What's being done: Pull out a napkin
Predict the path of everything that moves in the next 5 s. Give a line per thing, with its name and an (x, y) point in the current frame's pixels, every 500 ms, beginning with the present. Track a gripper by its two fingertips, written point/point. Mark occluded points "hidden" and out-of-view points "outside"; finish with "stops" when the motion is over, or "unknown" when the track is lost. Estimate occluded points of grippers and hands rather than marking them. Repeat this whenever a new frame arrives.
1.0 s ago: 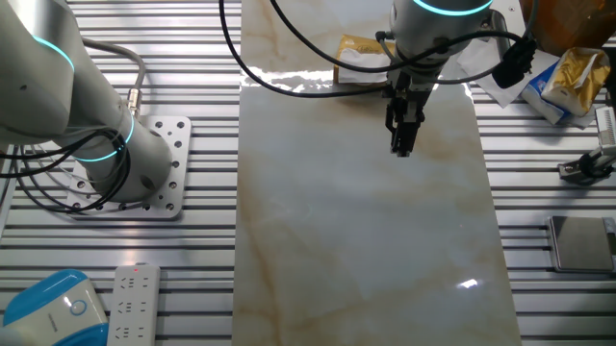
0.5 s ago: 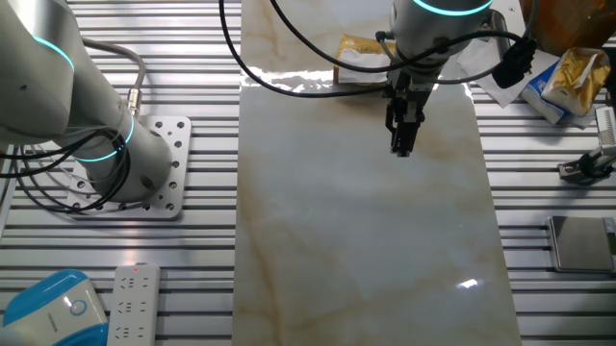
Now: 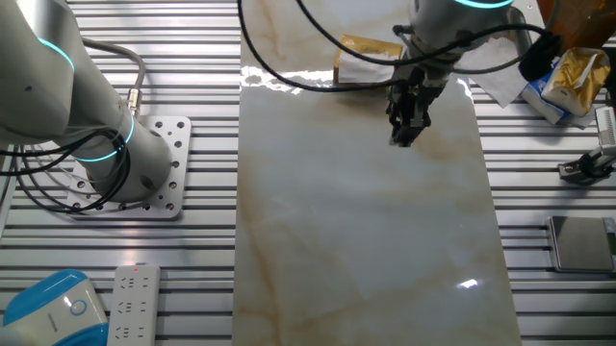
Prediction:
gripper: (392, 110)/(396, 142) (393, 120)/(393, 128) (404, 94)/(404, 94) (399, 79)/(399, 84) (404, 59)/(404, 78) (396, 49)/(394, 92) (386, 56)/(383, 92) (388, 57)/(385, 85) (390, 54)/(387, 75) (388, 59)/(388, 66) (386, 58)/(386, 58)

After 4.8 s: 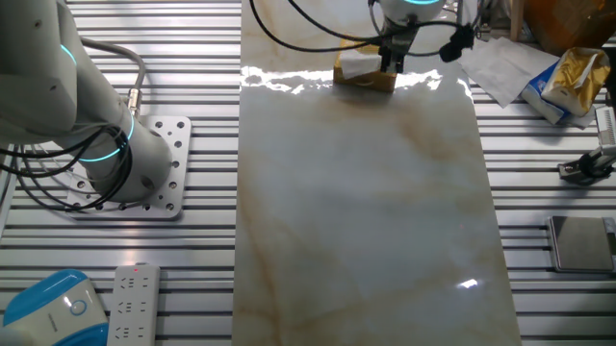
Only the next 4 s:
white napkin: (370, 62) (369, 52) (360, 83) (360, 75) (358, 82) (357, 115) (359, 153) (355, 195) (353, 211)
gold tissue pack: (368, 65) (368, 65) (359, 108) (357, 112) stops
gripper: (387, 60)/(387, 60) (381, 50)/(381, 50) (372, 53)/(372, 53) (380, 48)/(380, 48) (379, 59)/(379, 59) (368, 101)/(368, 101) (383, 106)/(383, 107) (388, 99)/(390, 118) (385, 78)/(390, 132)

